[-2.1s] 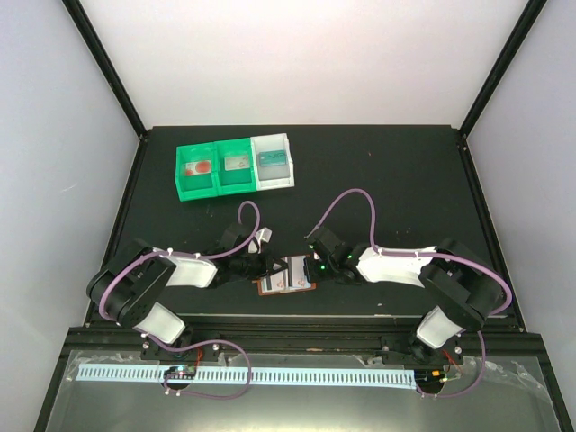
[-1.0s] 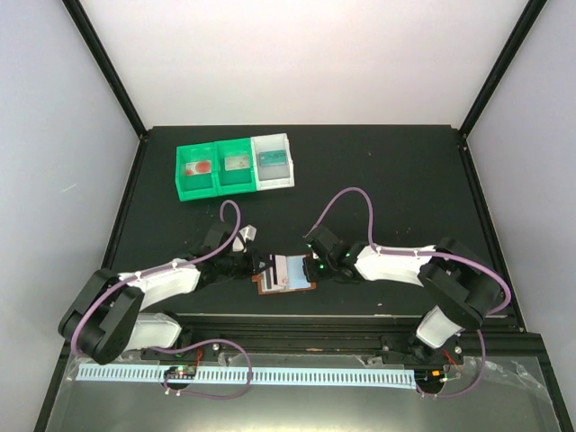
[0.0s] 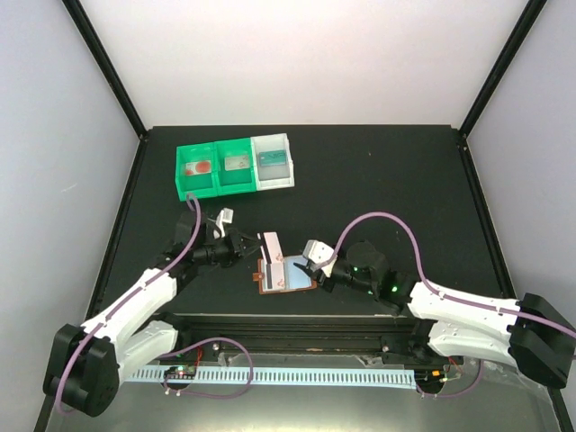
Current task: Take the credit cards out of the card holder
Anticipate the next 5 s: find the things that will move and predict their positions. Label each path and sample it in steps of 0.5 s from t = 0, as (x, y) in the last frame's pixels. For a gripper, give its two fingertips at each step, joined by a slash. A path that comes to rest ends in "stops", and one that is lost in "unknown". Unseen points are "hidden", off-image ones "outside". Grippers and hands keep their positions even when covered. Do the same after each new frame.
pale pink floral card: (271, 247) (272, 244) (272, 245) (275, 237) (278, 223) (284, 215) (285, 212) (275, 218) (275, 218) (269, 212) (247, 189)
robot's left gripper: (260, 243)/(260, 242) (260, 240)/(260, 240) (260, 241)/(260, 240) (257, 242)/(262, 230) (247, 219)/(258, 217) (253, 220)/(258, 221) (257, 221)/(257, 222) (258, 221)/(258, 222) (259, 223)/(259, 223) (257, 219)/(258, 219) (237, 191)/(237, 191)
robot's right gripper: (295, 264)/(300, 251) (284, 266)/(288, 250) (283, 258)/(284, 253) (286, 252)/(286, 252) (300, 234)/(300, 234) (298, 228)/(298, 228) (299, 225)/(299, 225) (289, 230)/(289, 230) (288, 232)/(290, 231) (291, 255)/(313, 246) (297, 261)/(321, 249)

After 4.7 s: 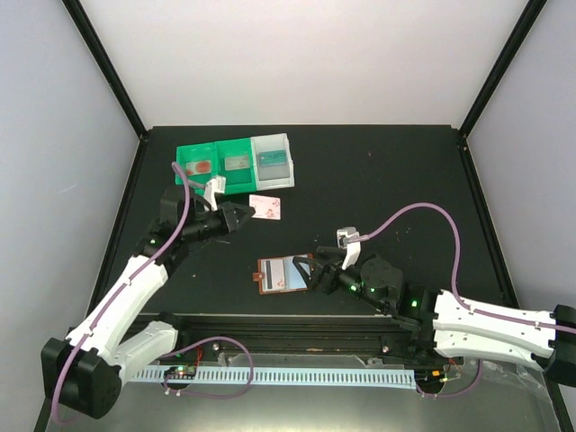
pale pink floral card: (265, 207) (232, 173) (232, 166) (231, 159) (231, 154) (234, 156) (236, 158) (236, 162) stops
robot's left gripper: (252, 210)/(252, 210) (223, 176)/(224, 175) (217, 154)/(217, 154) (222, 154)/(222, 153) (225, 157)/(226, 156) (230, 156)/(231, 155) (231, 155)/(234, 153) (227, 152)/(235, 146) (221, 156)/(238, 144) (214, 163)/(238, 150) (234, 219)/(250, 213)
robot's right gripper: (294, 259)/(317, 249) (298, 260)/(323, 247) (303, 256)/(328, 242) (299, 249)/(327, 230) (297, 247)/(327, 227) (297, 245)/(327, 225) (297, 245)/(328, 225) (298, 245)/(328, 224) (295, 241)/(328, 224) (292, 248)/(319, 234) (291, 252)/(303, 247)

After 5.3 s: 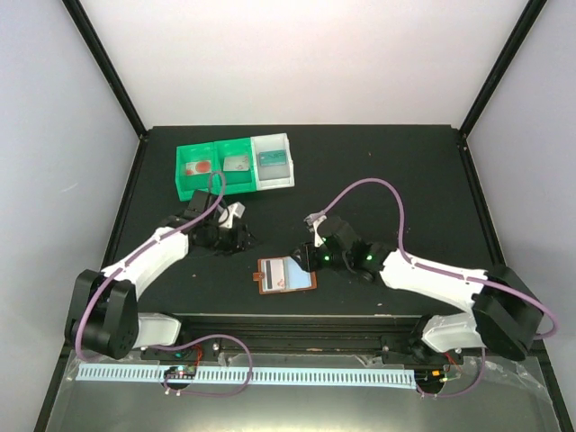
pale pink floral card: (275, 274) (275, 274) (279, 273) (281, 273) (282, 273) (282, 273) (285, 272) (289, 272) (289, 272) (292, 270) (299, 266)
robot's left gripper: (250, 247)/(261, 244) (259, 268)/(266, 266) (265, 269)/(269, 268) (267, 268)/(269, 267) stops
robot's right gripper: (291, 254)/(300, 252) (285, 272)/(291, 272) (289, 266)/(294, 266) (290, 266)/(294, 266) (289, 268)/(292, 268) (289, 268)/(290, 268) (294, 268)/(294, 268) (299, 267)/(299, 267) (296, 267)/(299, 268) (297, 267)/(297, 267) (305, 265)/(305, 265)

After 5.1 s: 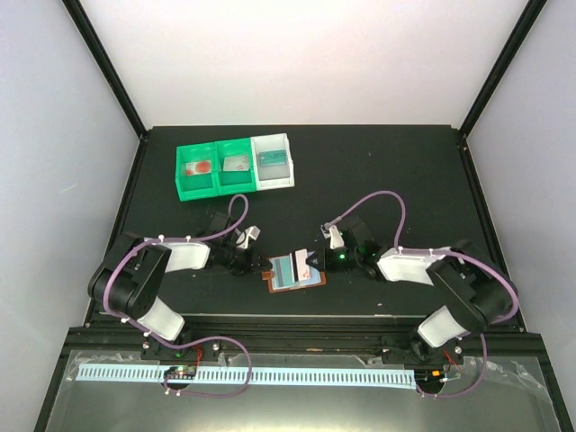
pale pink floral card: (301, 266) (303, 251) (295, 241) (287, 241) (286, 241) (287, 241) (289, 234) (280, 226) (257, 194) (236, 172) (228, 160)
robot's left gripper: (269, 267)/(271, 266) (265, 249)/(279, 243) (273, 240)/(281, 230) (274, 240)/(278, 231) (274, 240)/(278, 232) (275, 240)/(277, 235) (277, 240)/(277, 239) (269, 234)/(269, 233) (246, 201)/(246, 201) (225, 175)/(226, 174) (222, 160)/(222, 160)
robot's right gripper: (307, 261)/(307, 261) (314, 247)/(314, 247) (300, 242)/(300, 242) (292, 244)/(292, 244) (288, 244)/(288, 244) (285, 245)/(285, 245) (284, 249)/(290, 240) (292, 257)/(315, 231) (295, 262)/(325, 236) (301, 261)/(331, 234) (302, 262)/(332, 235)

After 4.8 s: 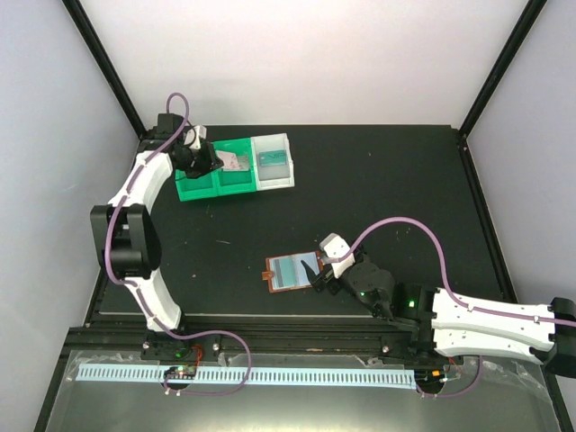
robot's left gripper: (221, 165)/(222, 164) (225, 165)/(225, 164) (227, 162)/(227, 162) (227, 161)/(229, 161) (227, 160)/(229, 159) (228, 160)/(229, 159) (227, 159)/(229, 157) (222, 153)/(231, 148) (208, 156)/(231, 141) (211, 199)/(234, 184) (234, 225)/(252, 219)
robot's right gripper: (303, 262)/(332, 235) (300, 261)/(329, 234) (300, 259)/(329, 233) (297, 259)/(326, 232) (297, 259)/(326, 232) (298, 259)/(327, 232) (299, 258)/(329, 232) (300, 258)/(331, 233) (300, 256)/(333, 235) (297, 259)/(322, 243) (294, 257)/(305, 251)

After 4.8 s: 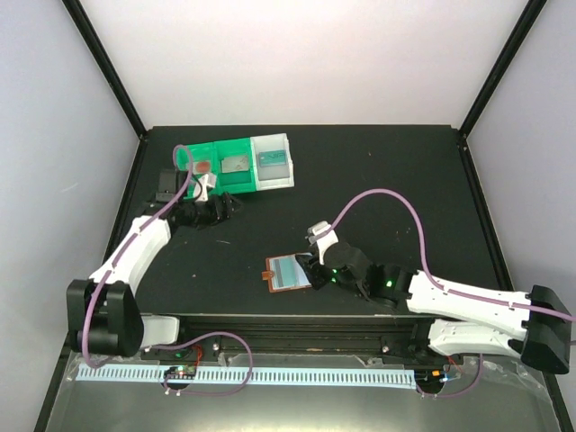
robot's left gripper: (226, 216)/(245, 207) (247, 247)/(263, 243) (252, 256)/(266, 251) (258, 256)/(270, 250) (263, 256)/(276, 249) (270, 259)/(282, 250) (271, 263)/(284, 254) stops
robot's right gripper: (297, 257)/(308, 249) (288, 271)/(298, 266) (289, 276)/(295, 273) (291, 277)/(296, 275) (295, 274)/(295, 274) stops

